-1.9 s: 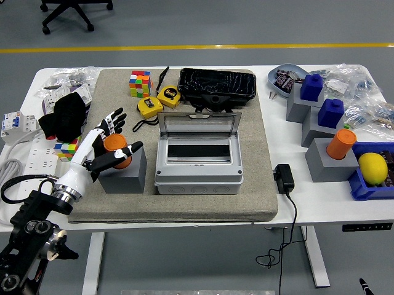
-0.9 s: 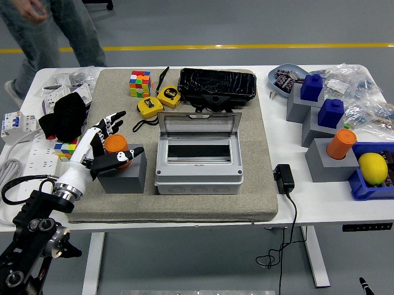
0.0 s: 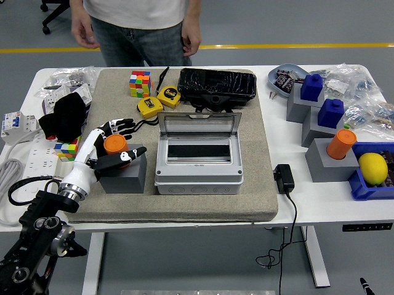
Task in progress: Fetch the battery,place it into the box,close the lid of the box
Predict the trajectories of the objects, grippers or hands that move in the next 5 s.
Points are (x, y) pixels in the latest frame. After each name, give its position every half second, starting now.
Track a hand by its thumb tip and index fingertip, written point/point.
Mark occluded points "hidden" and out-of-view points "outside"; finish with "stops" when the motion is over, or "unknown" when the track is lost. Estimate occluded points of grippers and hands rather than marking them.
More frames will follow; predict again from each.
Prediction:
orange cylindrical battery: (118, 151) (118, 151) (118, 151) (118, 151) (117, 152) (113, 153) (107, 150) (99, 137) (104, 127) (136, 134) (165, 145)
left robot hand: (146, 149)/(132, 120) (145, 147)/(132, 127) (145, 145)/(132, 129) (145, 146)/(132, 131) (146, 148)/(130, 135) (144, 147)/(124, 136) (140, 140)/(118, 132) (132, 124)/(110, 120) (140, 108)/(117, 111) (177, 128)/(150, 122) (207, 149)/(179, 131)
human hand on the left: (94, 42)/(97, 47) (131, 31)/(129, 36) (139, 32)/(138, 37) (142, 32)/(141, 36) (142, 31)/(142, 36) (141, 29)/(141, 34) outside outside outside outside outside
human hand on the right: (185, 48)/(186, 55) (229, 47)/(232, 53) (200, 90)/(202, 103) (194, 109)/(191, 124) stops

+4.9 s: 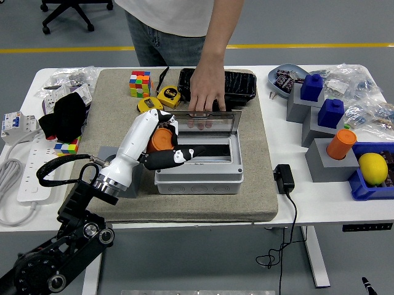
orange cylindrical battery: (162, 144) (176, 146) (181, 146) (189, 148) (195, 150) (194, 148) (193, 147) (194, 152) (190, 155) stops
left robot hand: (204, 149)/(177, 131) (217, 151)/(190, 132) (221, 149)/(196, 132) (228, 152)/(204, 134) (234, 156)/(210, 136) (233, 153)/(209, 133) (232, 153)/(208, 133) (233, 156)/(215, 136) (235, 157)/(226, 133) (238, 151)/(230, 122) (234, 143)/(225, 110)
human hand on the left: outside outside (120, 34)/(126, 36) (123, 36)/(128, 40) (125, 40)/(129, 45) stops

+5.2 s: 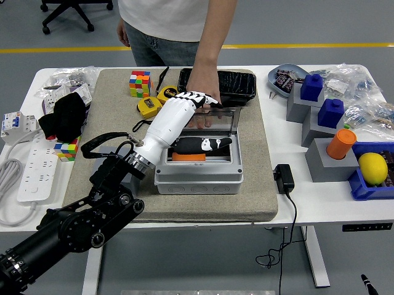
transparent hinged box lid: (199, 122) (199, 122) (199, 123) (200, 124) (199, 122) (199, 120) (199, 120) (199, 122) (201, 131) (201, 140) (202, 140)
left robot hand: (231, 141)/(222, 106) (227, 138)/(215, 96) (228, 145)/(216, 105) (235, 159)/(223, 118) (243, 171)/(231, 125) (243, 167)/(232, 121) (221, 138)/(211, 101) (216, 143)/(206, 104) (223, 171)/(218, 126) (227, 192)/(224, 146) (228, 196)/(225, 150)
human hand on the left: (124, 41)/(129, 46) (124, 41)/(129, 46) (124, 41)/(129, 46) (124, 41)/(129, 46) (124, 41)/(129, 46) (124, 41)/(129, 46) (124, 41)/(129, 46) (125, 41)/(129, 46) (126, 41)/(130, 47) (134, 34)/(138, 39) (139, 29)/(142, 34)
human hand on the right: (190, 108)/(190, 127) (190, 108)/(190, 127) (190, 108)/(190, 127) (189, 107)/(190, 126) (189, 106)/(189, 125) (188, 106)/(189, 125) (189, 107)/(190, 126) (188, 105)/(190, 125) (189, 99)/(192, 123) (192, 96)/(195, 123) (195, 95)/(198, 120)

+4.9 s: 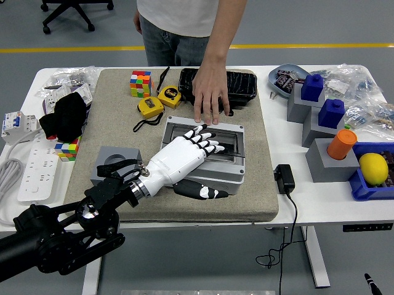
left robot hand: (228, 195)/(225, 149) (228, 199)/(225, 154) (228, 174)/(225, 130) (230, 166)/(227, 121) (213, 111)/(203, 66) (136, 43)/(137, 11) (35, 26)/(68, 8) (6, 39)/(59, 14) (0, 60)/(45, 10) (0, 63)/(23, 2) (0, 60)/(25, 2)
human hand on the left: (139, 29)/(142, 33) (141, 30)/(143, 35) (141, 30)/(143, 35) (140, 28)/(143, 32) (138, 19)/(140, 24) (106, 41)/(99, 45) outside outside outside outside outside
human hand on the right: (195, 95)/(198, 121) (198, 95)/(201, 117) (198, 96)/(201, 117) (198, 100)/(199, 120) (192, 106)/(190, 124) (126, 65)/(114, 67) outside outside outside outside outside

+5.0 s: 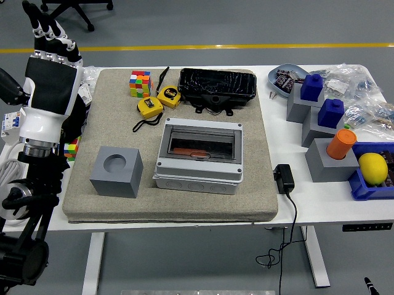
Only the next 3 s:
left robot hand: (0, 60)/(25, 2) (0, 73)/(18, 27) (0, 85)/(8, 53) (20, 87)/(17, 71) (49, 78)/(40, 68) (49, 84)/(40, 76) (50, 85)/(43, 79)

